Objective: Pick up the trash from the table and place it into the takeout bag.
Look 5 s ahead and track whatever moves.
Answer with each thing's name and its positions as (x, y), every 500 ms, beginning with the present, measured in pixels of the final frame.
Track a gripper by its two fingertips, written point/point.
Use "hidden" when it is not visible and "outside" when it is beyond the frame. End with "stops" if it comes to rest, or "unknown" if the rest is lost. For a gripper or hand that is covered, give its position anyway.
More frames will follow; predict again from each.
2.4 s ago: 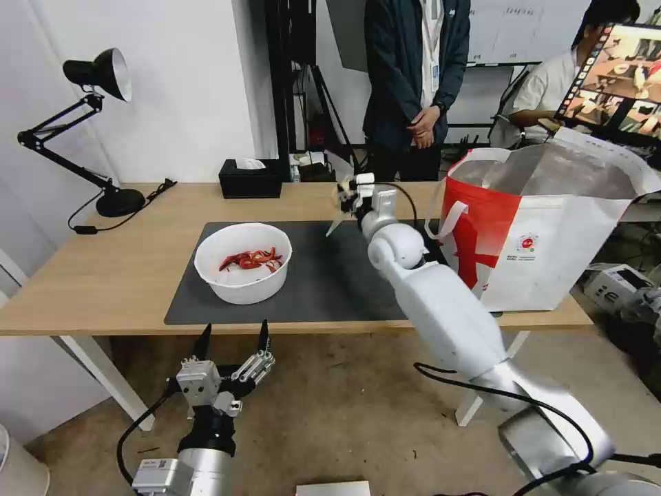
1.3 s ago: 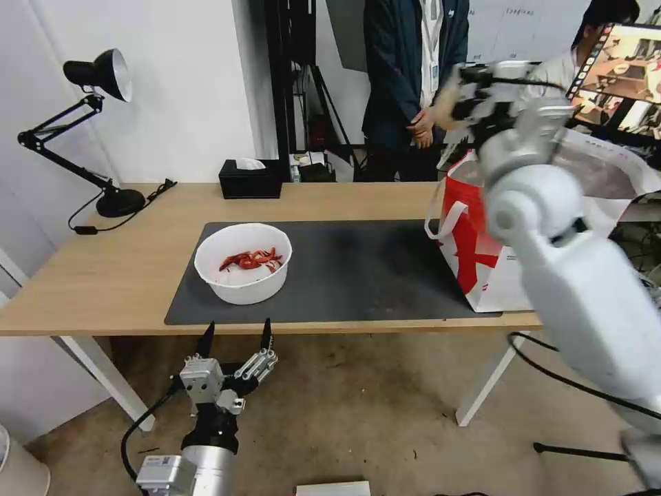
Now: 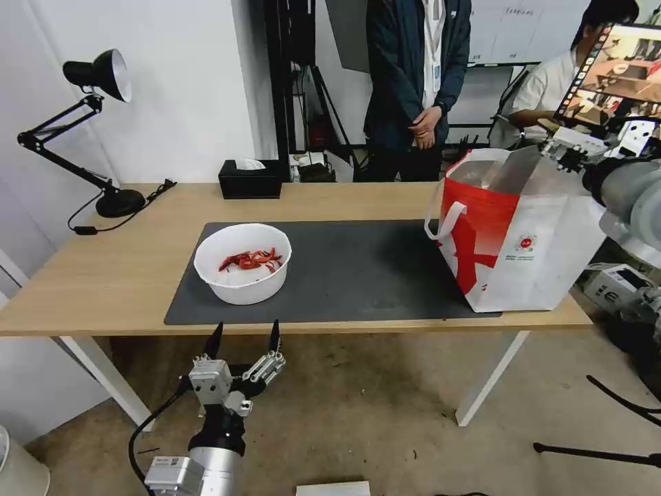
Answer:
robot's left gripper: (219, 327)/(276, 322) (218, 327)/(275, 323) (213, 329)/(271, 323) (214, 331)/(272, 326) (215, 332)/(273, 327) (215, 329)/(272, 324) (191, 282)/(245, 276) (192, 248)/(238, 245) (177, 245)/(221, 245) (191, 261)/(226, 261) (208, 260)/(220, 261)
robot's right gripper: (578, 164)/(543, 146) (539, 172)/(482, 172) (514, 242)/(460, 248) (548, 302)/(492, 302) (555, 309)/(499, 309) (550, 309)/(495, 309) (509, 304)/(459, 307) (509, 307)/(458, 310) (504, 310)/(454, 312) stops

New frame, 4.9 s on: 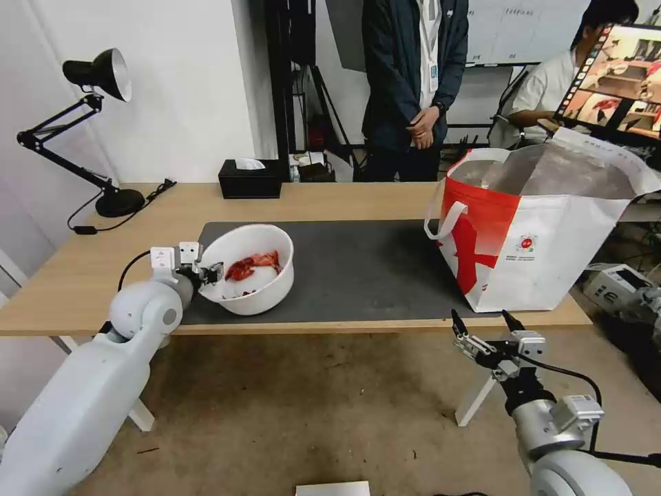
white bowl with crayfish shells: (246, 269) (263, 259) (280, 250) (337, 213) (413, 156) (495, 133) (510, 138) (511, 109) (523, 132) (523, 163) (512, 179)
robot's left gripper: (205, 261)/(221, 261) (216, 258)/(216, 258) (234, 229)/(234, 229) (290, 187)/(290, 187) (369, 123)/(369, 122) (439, 101)/(440, 101) (462, 102)/(462, 102) (470, 63)/(471, 63) (478, 93)/(479, 93) (478, 132)/(478, 132) (473, 131)/(492, 138)
robot's right gripper: (504, 313)/(454, 312) (508, 315)/(458, 312) (507, 316)/(458, 313) (509, 320)/(460, 316) (510, 323)/(462, 319) (511, 329)/(462, 324) (509, 328)/(461, 323) (497, 329)/(449, 324) (497, 335)/(449, 328) stops

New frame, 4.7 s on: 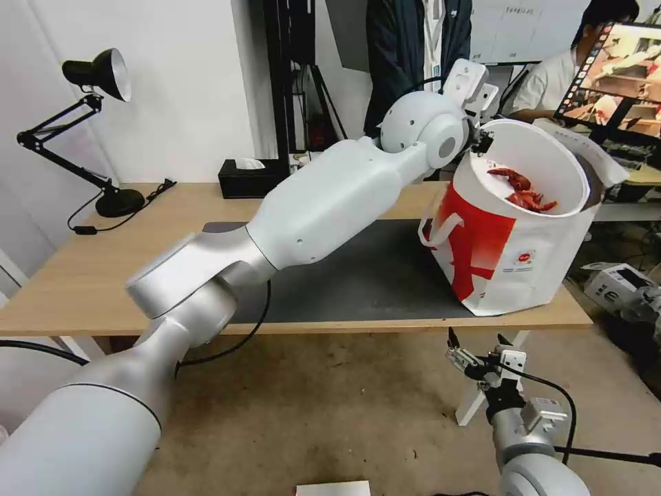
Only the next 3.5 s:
white bowl with crayfish shells: (522, 177) (505, 181) (496, 183) hidden hidden hidden hidden hidden
robot's left gripper: (480, 136)/(484, 137) (469, 121)/(501, 132) (461, 112)/(513, 129) (439, 90)/(496, 95) (289, 129)/(337, 130) (150, 236)/(205, 232) (102, 336)/(168, 328) (116, 341)/(181, 332)
robot's right gripper: (499, 336)/(451, 329) (493, 336)/(446, 330) (489, 337)/(442, 331) (493, 334)/(446, 327) (500, 303)/(450, 298) (492, 275)/(439, 276) (514, 294)/(457, 296) (512, 293)/(454, 296)

